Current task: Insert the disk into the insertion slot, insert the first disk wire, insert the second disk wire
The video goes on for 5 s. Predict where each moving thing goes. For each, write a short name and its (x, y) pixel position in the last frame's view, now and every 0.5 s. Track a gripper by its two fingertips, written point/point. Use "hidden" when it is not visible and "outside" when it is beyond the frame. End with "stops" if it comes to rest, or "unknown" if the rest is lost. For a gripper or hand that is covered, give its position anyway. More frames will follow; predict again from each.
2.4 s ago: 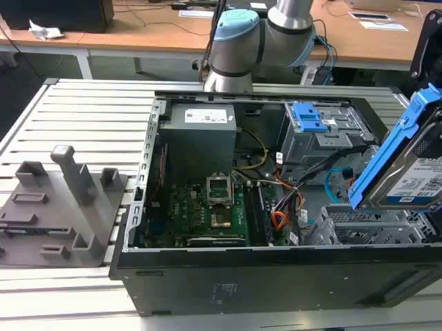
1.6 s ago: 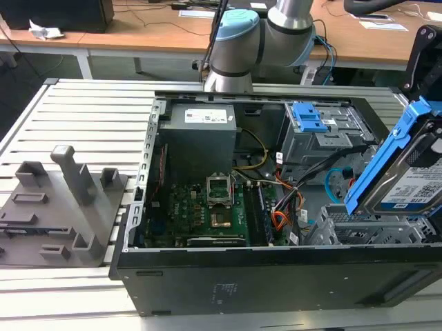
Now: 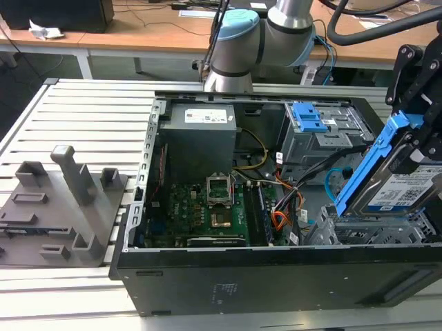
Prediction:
hard disk in blue caddy: (405, 172) (399, 176) (393, 181) (388, 186) (383, 193) (382, 195) (373, 208) (358, 228) stops
gripper: (387, 151)/(399, 169) (379, 154)/(391, 171) (374, 161)/(385, 178) (370, 167)/(380, 184) (367, 173)/(376, 190) (365, 175)/(374, 192) (364, 172)/(376, 195) (367, 179)/(372, 188) (369, 183)/(369, 184) (381, 185)/(382, 185) (381, 191)/(381, 192)

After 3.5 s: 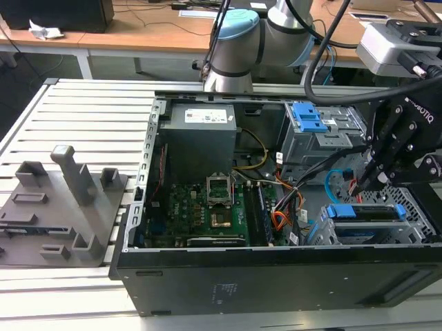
gripper: (367, 179)/(372, 188) (369, 183)/(369, 184) (381, 185)/(382, 185) (381, 191)/(381, 192) (383, 192)/(383, 192) (383, 192)/(383, 192) (383, 192)/(383, 192) (380, 188)/(385, 196) (372, 173)/(379, 185) (369, 168)/(375, 179) (367, 170)/(373, 181)

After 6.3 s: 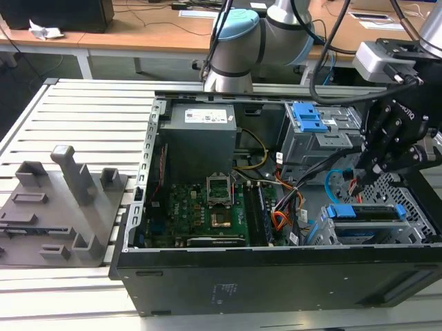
gripper: (362, 167)/(368, 177) (360, 164)/(366, 174) (359, 164)/(365, 174) (362, 164)/(368, 174) (362, 161)/(371, 177) (363, 165)/(375, 185) (360, 171)/(371, 191) (360, 173)/(370, 190) (363, 180)/(366, 184) (363, 179)/(366, 184) (365, 179)/(370, 187)

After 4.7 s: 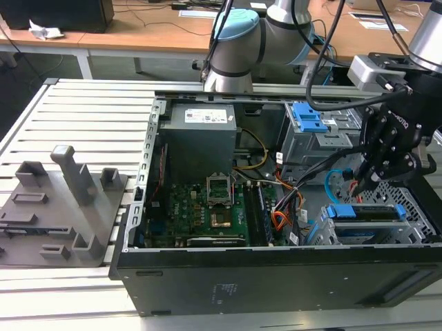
red and orange power cable with black plug: (358, 188) (359, 189) (360, 191) (362, 194) (364, 197) stops
gripper: (363, 179)/(367, 186) (365, 179)/(370, 187) (367, 182)/(369, 185) (371, 190)/(373, 194) (376, 200)/(378, 204) (377, 198)/(379, 202) (378, 199)/(380, 203) (379, 199)/(381, 203) (380, 198)/(383, 203) (379, 200)/(381, 204) (379, 202)/(381, 206)

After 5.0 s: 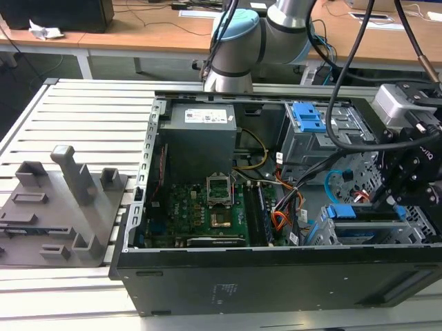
gripper: (379, 202)/(381, 206) (378, 202)/(381, 206) (378, 199)/(383, 208) (386, 189)/(391, 198) (389, 185)/(394, 193) (392, 189)/(392, 189) (382, 189)/(382, 189) (367, 189)/(367, 190) (366, 189)/(367, 190) (366, 189)/(366, 190) (363, 184)/(369, 196)

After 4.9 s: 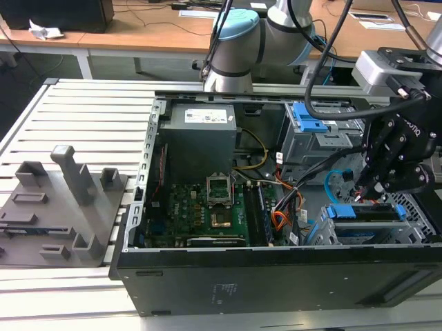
gripper: (363, 184)/(369, 196) (356, 171)/(362, 182) (352, 166)/(359, 177) (344, 163)/(351, 174) (341, 169)/(348, 179) (343, 173)/(345, 176) (345, 173)/(347, 176) (347, 173)/(350, 176) (347, 173)/(349, 176) (346, 172)/(348, 175) (349, 178)/(351, 181)

